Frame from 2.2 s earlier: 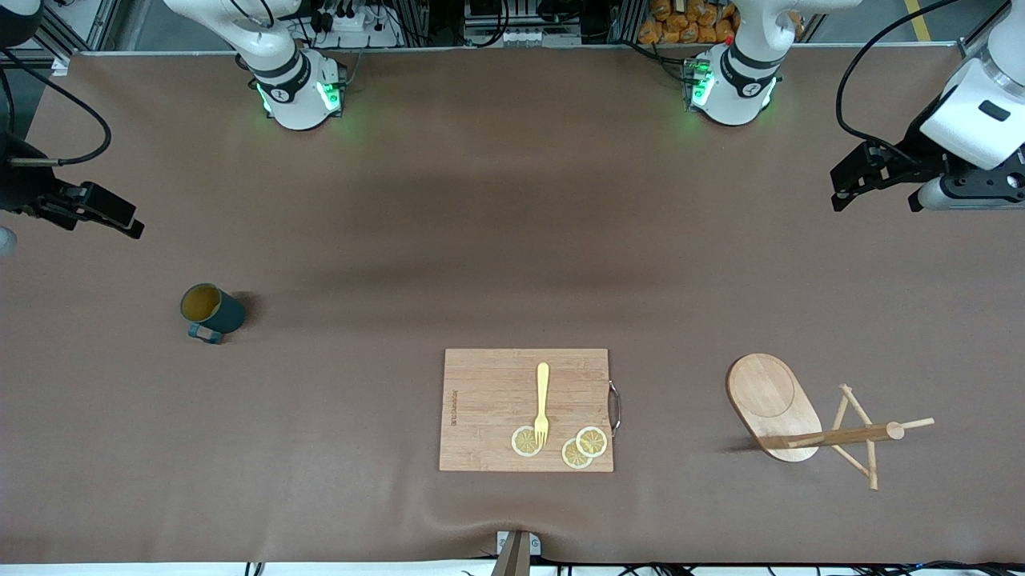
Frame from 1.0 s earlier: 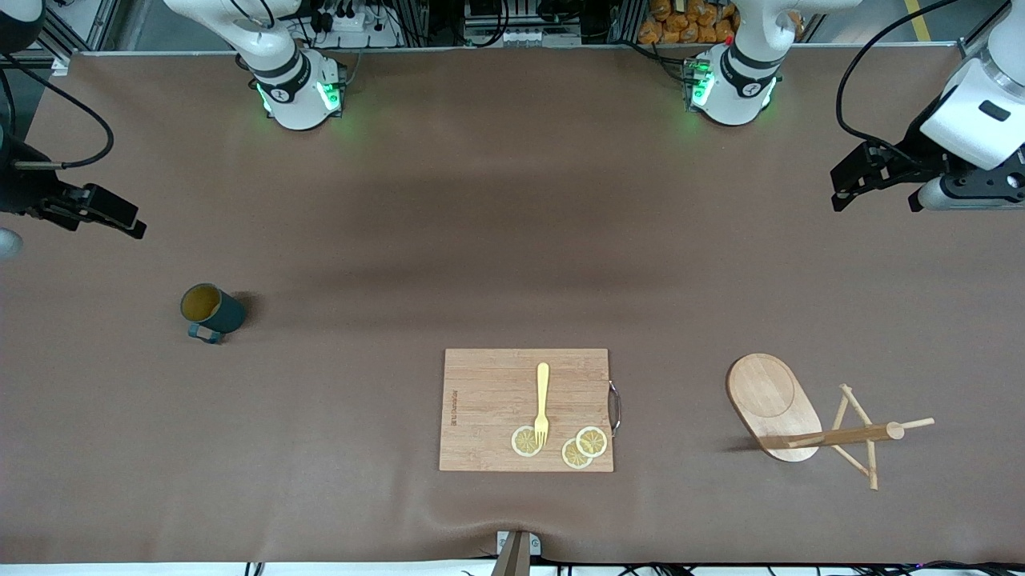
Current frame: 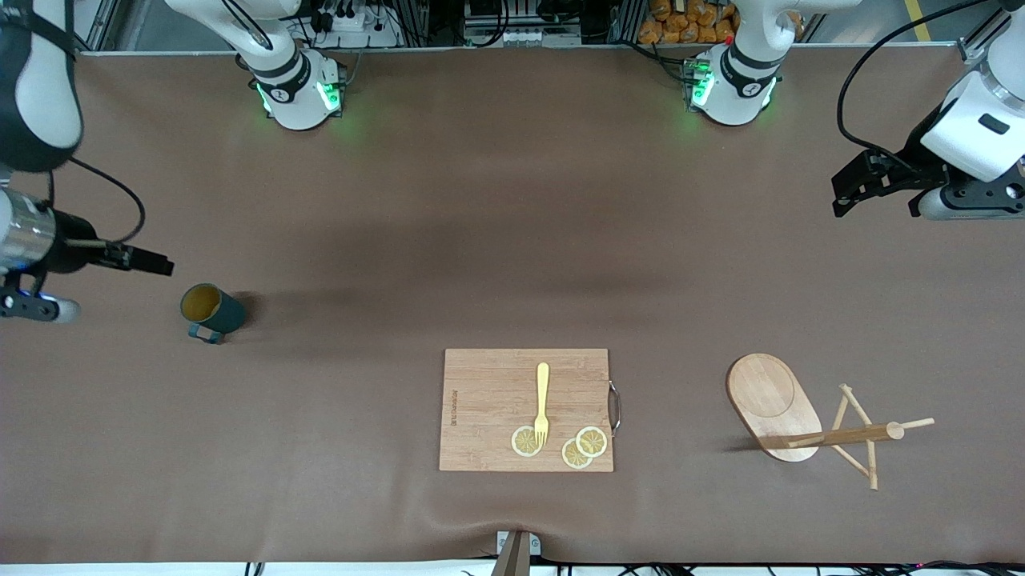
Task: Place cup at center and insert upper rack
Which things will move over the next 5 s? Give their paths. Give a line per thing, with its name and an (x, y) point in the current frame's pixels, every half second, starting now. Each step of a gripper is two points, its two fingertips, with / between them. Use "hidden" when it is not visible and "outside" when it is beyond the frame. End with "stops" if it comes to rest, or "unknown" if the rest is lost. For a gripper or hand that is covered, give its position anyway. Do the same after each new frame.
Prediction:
dark teal cup: (213, 312) (213, 312) (213, 312) (213, 312) (214, 311) (216, 308) (218, 306) (221, 300) (260, 287) (343, 271) (425, 255)
robot's left gripper: (838, 212)/(907, 211) (824, 229)/(891, 228) (800, 245)/(861, 244) (765, 235)/(825, 238) (781, 251)/(834, 247) (751, 267)/(802, 263) (737, 275)/(788, 272) (736, 278)/(787, 275) (736, 280)/(787, 277) (733, 286)/(783, 280) (711, 296)/(760, 285)
robot's right gripper: (115, 259)/(168, 269) (158, 279)/(206, 288) (182, 293)/(226, 301) (191, 295)/(233, 304) (206, 294)/(240, 301) (218, 297)/(233, 300) (223, 299)/(228, 300) (223, 293)/(224, 293) (261, 285)/(263, 285) (345, 270)/(346, 271) (438, 258)/(438, 259)

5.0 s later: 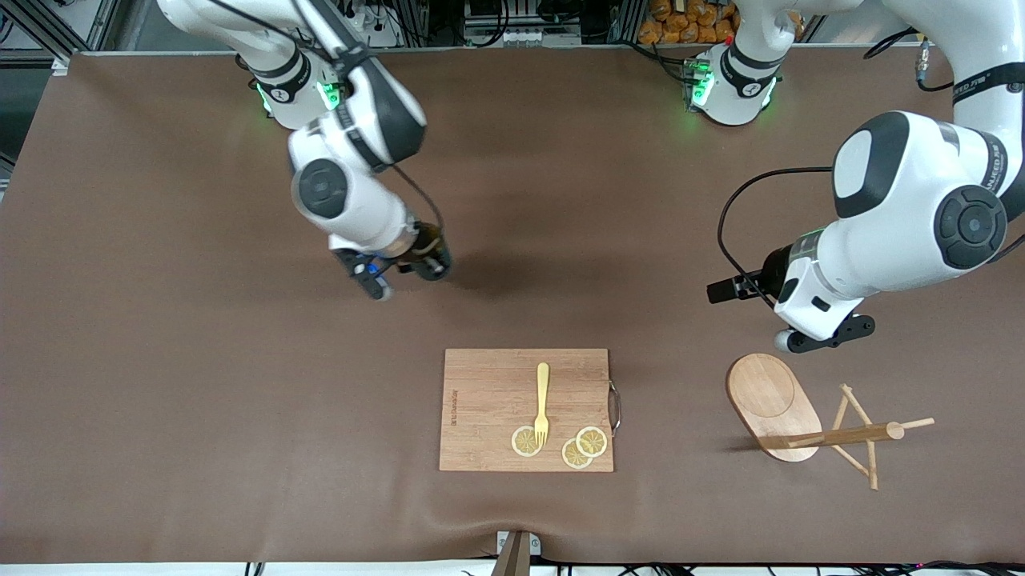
dark teal cup: (426, 254) (486, 246) (518, 242) (529, 241) (532, 242) (533, 243) (533, 243) (533, 243) hidden hidden hidden
robot's left gripper: (711, 296)/(760, 285) (703, 302)/(751, 289) (695, 308)/(742, 292) (690, 311)/(737, 295) (685, 314)/(731, 298) (693, 323)/(740, 306) (659, 318)/(707, 303) (658, 327)/(706, 312) (624, 329)/(673, 316) (539, 288)/(590, 277) (476, 252)/(522, 242)
robot's right gripper: (438, 258)/(439, 259) (500, 253)/(501, 255) (530, 245)/(530, 246) (537, 246)/(538, 247) (544, 245)/(544, 246) (542, 243)/(547, 251) (533, 236)/(550, 264) (507, 240)/(529, 278) (383, 254)/(419, 288) (241, 260)/(290, 280) (145, 249)/(203, 251)

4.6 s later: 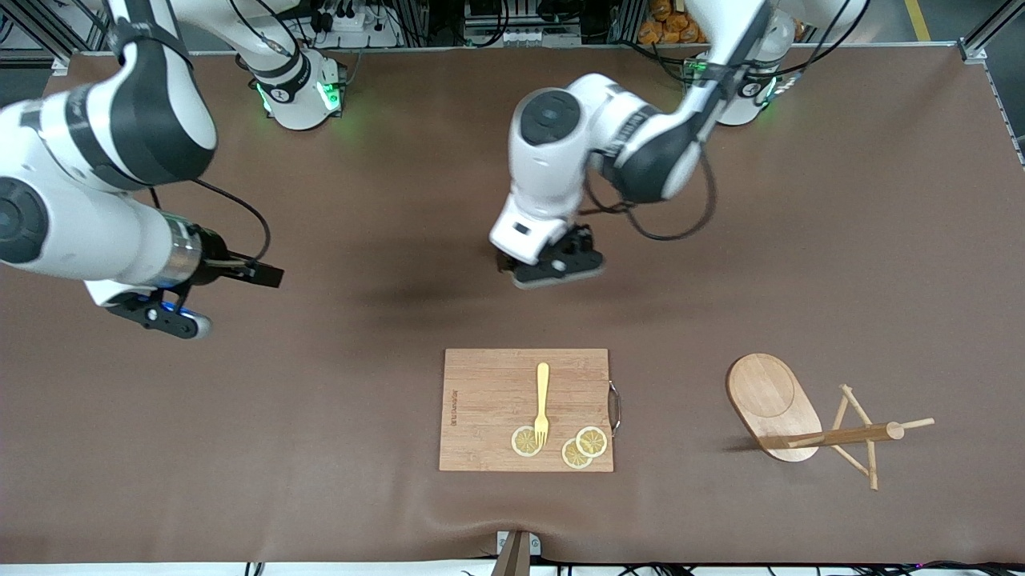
robot's left gripper: (516, 275)/(566, 266) (465, 248)/(509, 236) (446, 235)/(488, 223) (454, 234)/(492, 215) (468, 244)/(502, 223) (472, 251)/(507, 232) (475, 250)/(510, 233) (478, 253)/(514, 236) (479, 259)/(515, 243) (482, 266)/(518, 250) (486, 276)/(523, 260)
robot's right gripper: (224, 258)/(276, 274) (119, 238)/(178, 241) (108, 210)/(169, 213) (96, 209)/(159, 212) (75, 205)/(139, 207) (54, 209)/(123, 210) stops

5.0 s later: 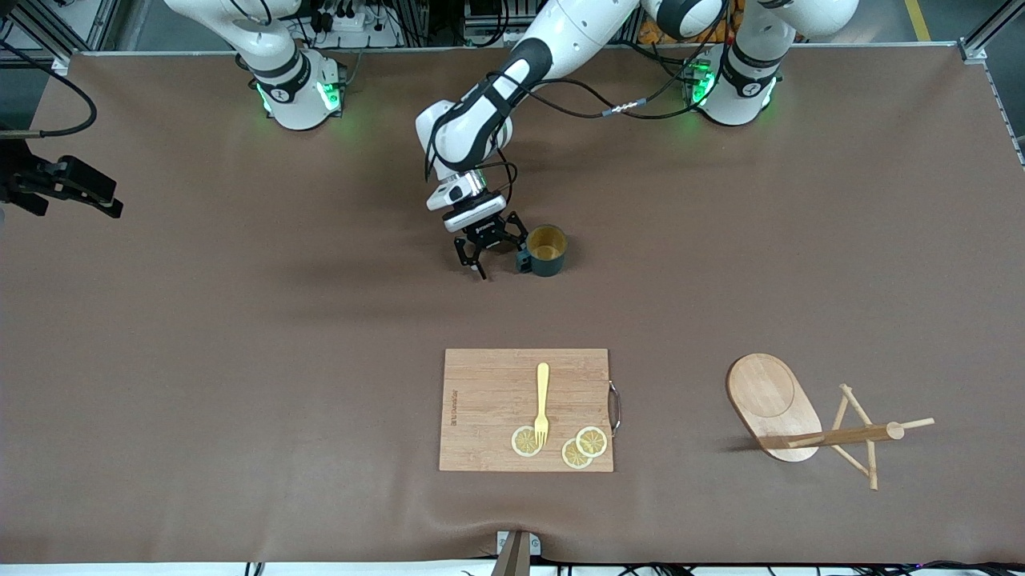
dark teal cup: (544, 251) (540, 257) (536, 262) (528, 261) (542, 265) (585, 276) (631, 293) (666, 304) (703, 313) (741, 325) (773, 344)
robot's left gripper: (486, 276)/(523, 260) (493, 279)/(525, 265) (510, 280)/(514, 278) (501, 279)/(503, 277) (506, 287)/(508, 286) (535, 295)/(538, 293) (582, 317)/(585, 315) (627, 328)/(629, 324) (674, 344)/(676, 341) (728, 358)/(729, 354) (767, 379)/(767, 376)

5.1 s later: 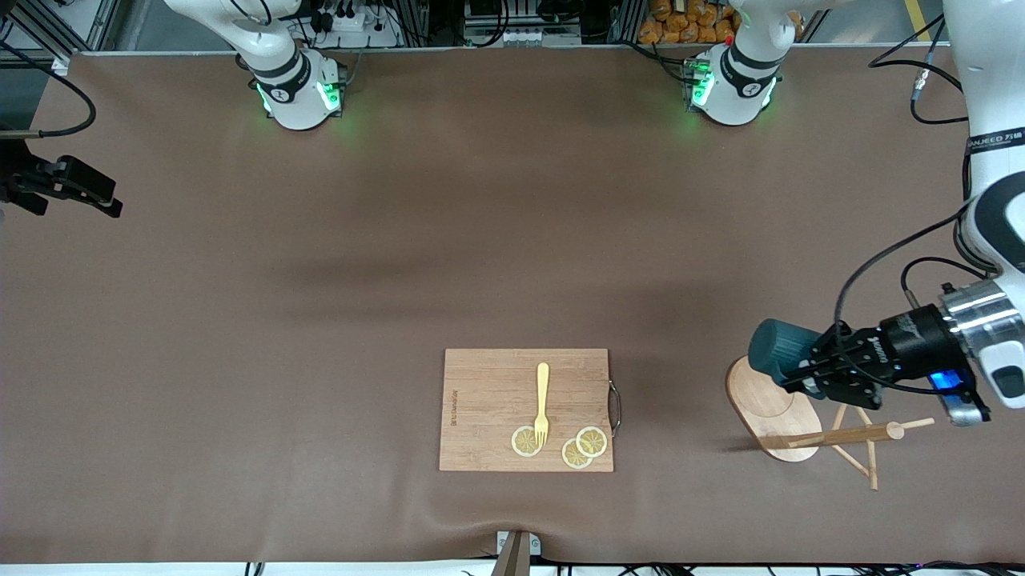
dark teal cup: (783, 350) (805, 379) (820, 390) (818, 395) (823, 398) (823, 398) (831, 396) stops
robot's left gripper: (785, 388)/(784, 384) (818, 412)/(816, 409) (830, 417)/(829, 415) (831, 422)/(829, 420) (836, 425)/(834, 422) (836, 425)/(834, 422) (850, 437)/(834, 418) (895, 434)/(866, 399) (911, 398)/(904, 370) (884, 332)/(919, 315) (868, 250)/(928, 248)

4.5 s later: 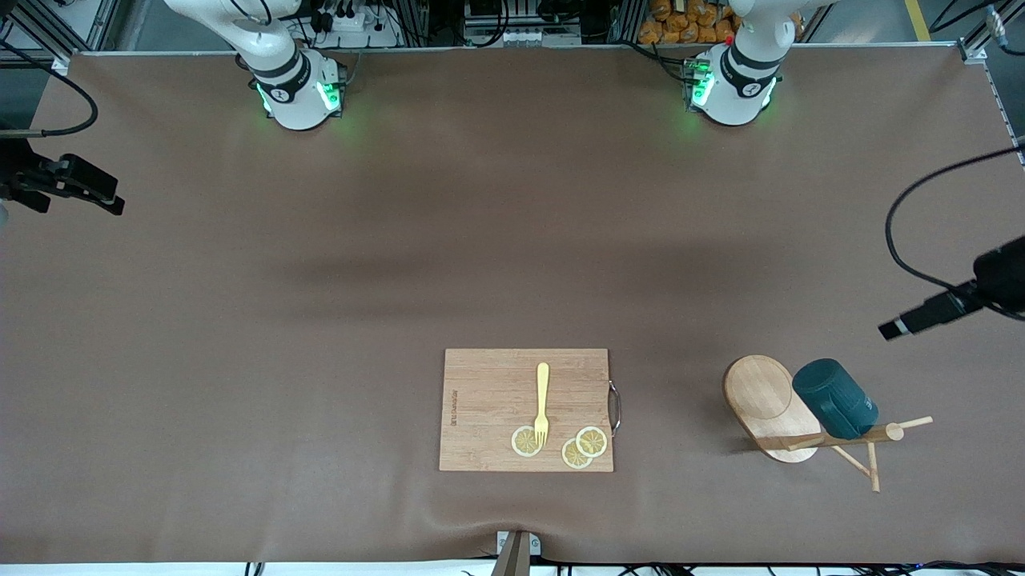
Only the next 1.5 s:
robot's left gripper: (884, 332)/(919, 316) (868, 251)/(928, 248) (841, 174)/(909, 179) (855, 158)/(927, 161)

